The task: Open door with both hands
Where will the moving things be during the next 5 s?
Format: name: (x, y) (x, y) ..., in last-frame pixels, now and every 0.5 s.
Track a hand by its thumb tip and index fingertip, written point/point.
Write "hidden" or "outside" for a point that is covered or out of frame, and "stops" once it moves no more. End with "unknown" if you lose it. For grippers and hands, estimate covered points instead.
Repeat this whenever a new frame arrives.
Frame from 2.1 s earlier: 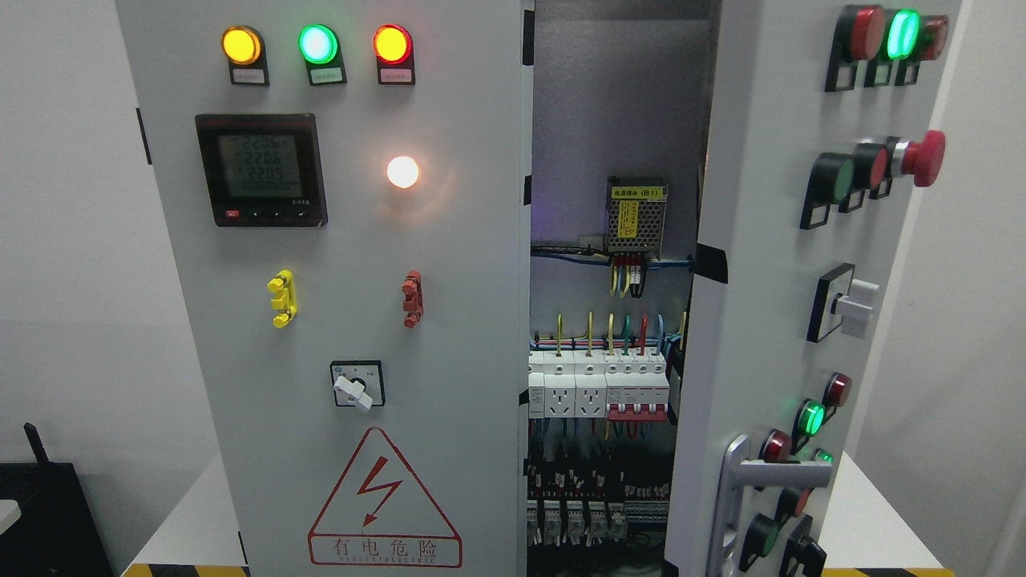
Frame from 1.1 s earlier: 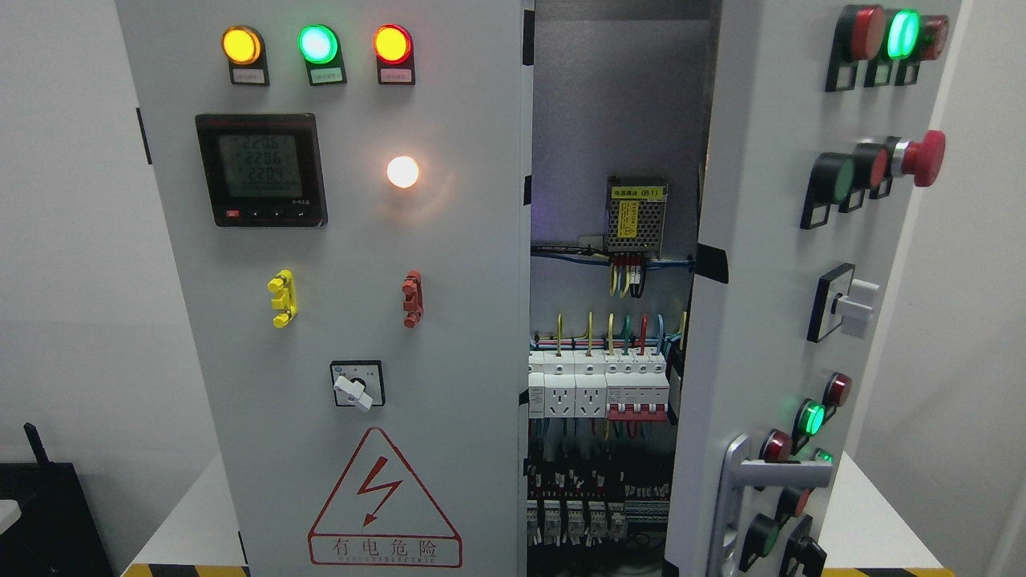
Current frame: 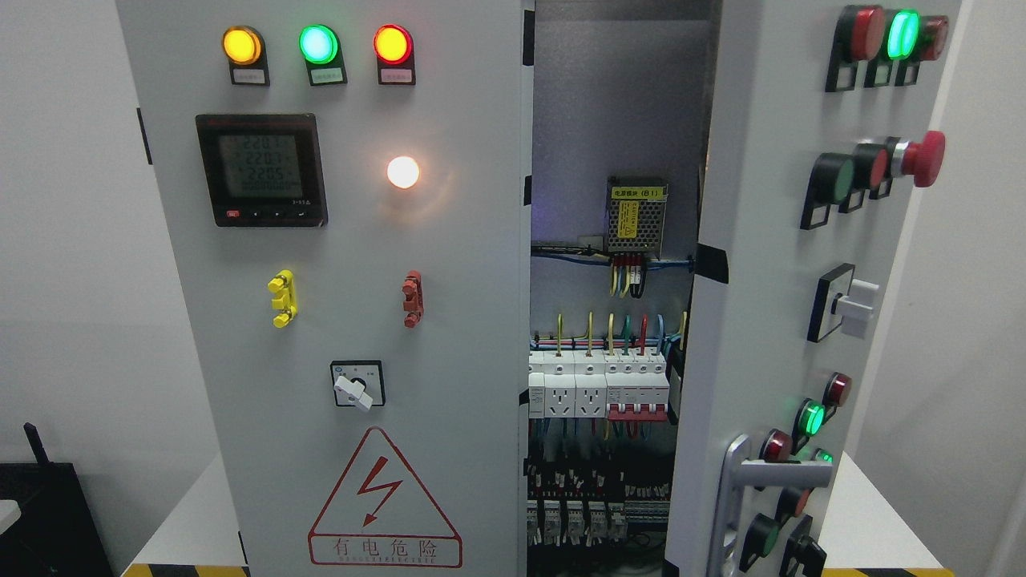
left robot hand: outside outside outside outside (0, 301)/(43, 298) (0, 281)/(62, 280) (0, 283)/(106, 281) (33, 274)/(181, 269) (89, 242)/(272, 233) (326, 234)/(456, 248) (490, 237)/(603, 260)

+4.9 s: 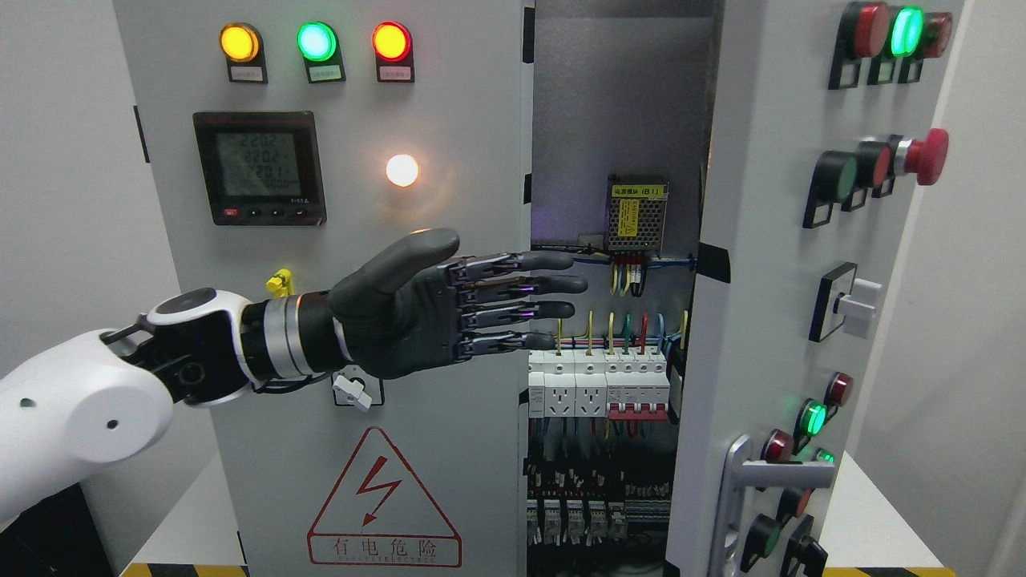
grey cabinet door with handle and push buttons: (806, 282) (806, 282) (809, 282) (847, 282) (902, 285) (927, 303) (938, 311) stops
left robot hand: (455, 239)/(571, 260) (573, 232)/(683, 261) (654, 232)/(747, 268) (730, 230)/(824, 276) (805, 235)/(895, 279) (923, 250)/(1010, 295) (1024, 296)/(1024, 349) (1024, 352)/(1024, 405) (1024, 360)/(1024, 414) (1024, 368)/(1024, 423) (970, 376)/(988, 422)

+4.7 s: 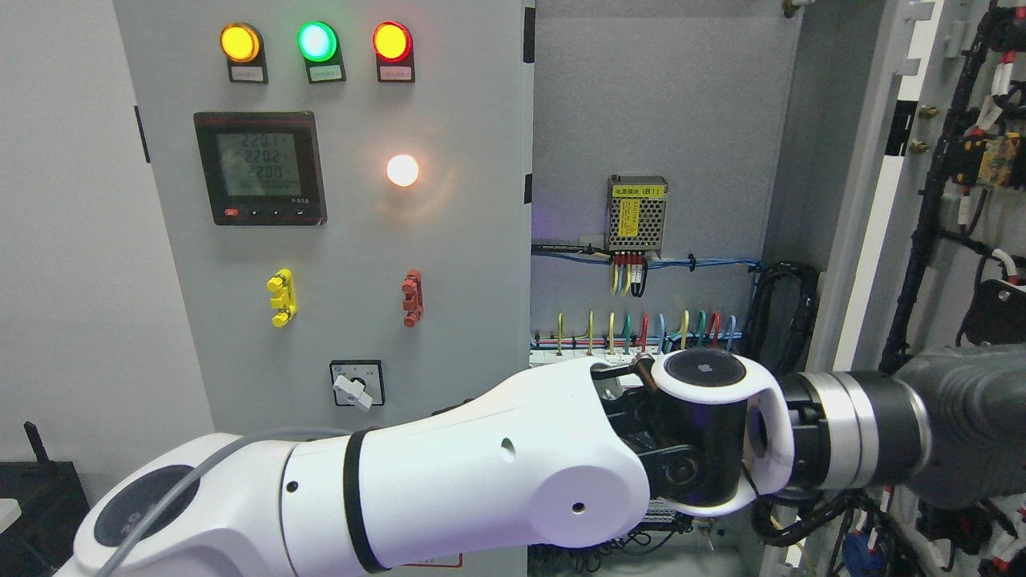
left robot hand: (1024, 370)/(1024, 426) (945, 379)/(971, 420) (865, 388)/(916, 413) (722, 429)/(794, 437) (511, 521)/(589, 514) (409, 575)/(484, 566) outside outside outside outside outside

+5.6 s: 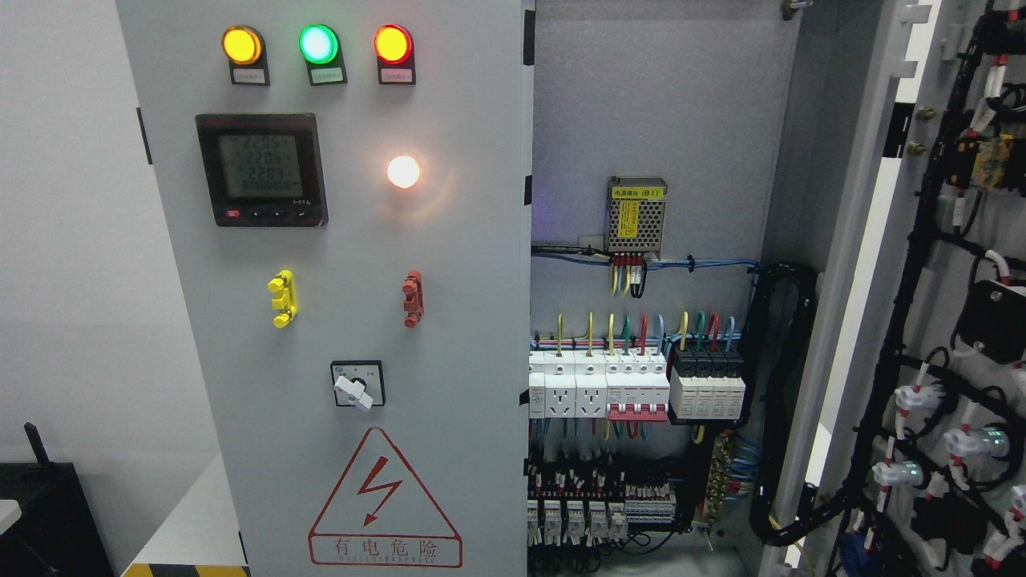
right robot hand: outside outside outside outside outside outside outside outside (617, 575)/(625, 567) (602, 573)/(610, 518) (587, 533)/(595, 476)

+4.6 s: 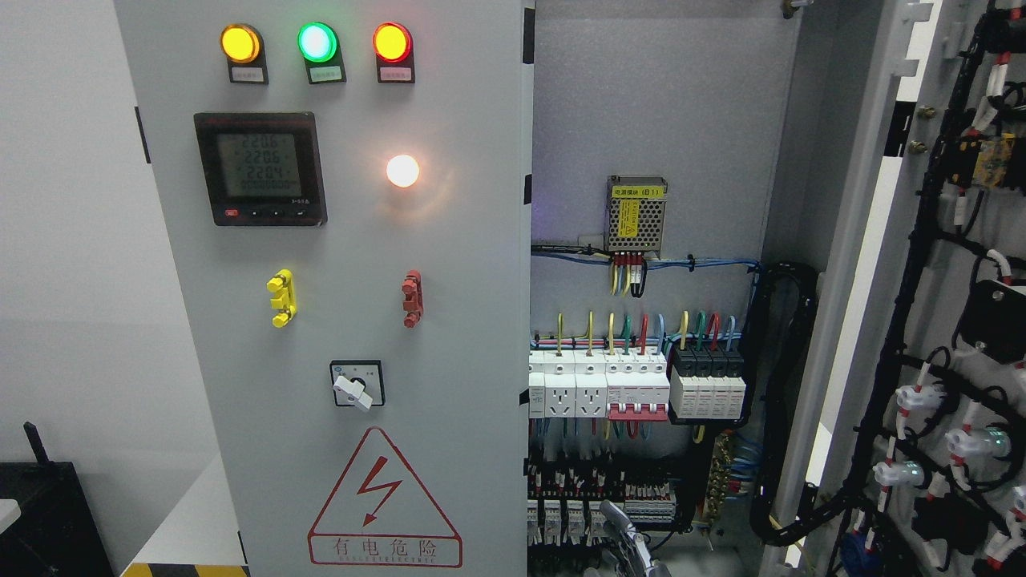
right robot hand: (598, 572)/(606, 505) (584, 523)/(592, 468) (571, 499)/(580, 450) (564, 487)/(572, 442) (557, 484)/(564, 440) (552, 480)/(555, 437) (548, 477)/(545, 432) (547, 470)/(539, 426) (544, 468)/(534, 425) stops

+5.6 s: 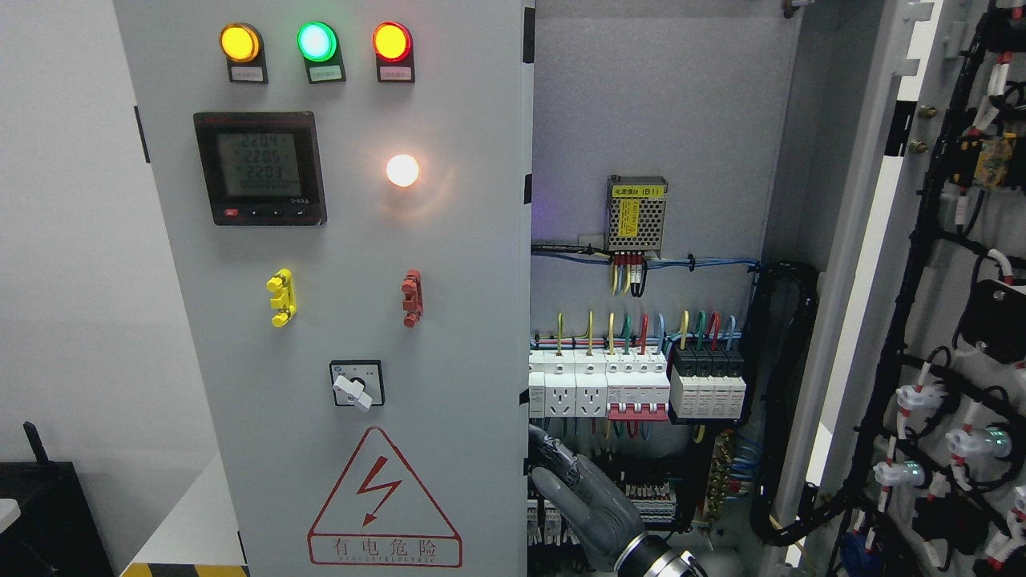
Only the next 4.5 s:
right robot hand: (534, 471)/(524, 426) (535, 469)/(523, 423) (534, 467)/(522, 421) (533, 465)/(521, 420) (530, 464)/(520, 420) (527, 463)/(518, 420) (523, 467)/(517, 425) (516, 475)/(515, 435) (507, 486)/(511, 444) (493, 502)/(517, 464)

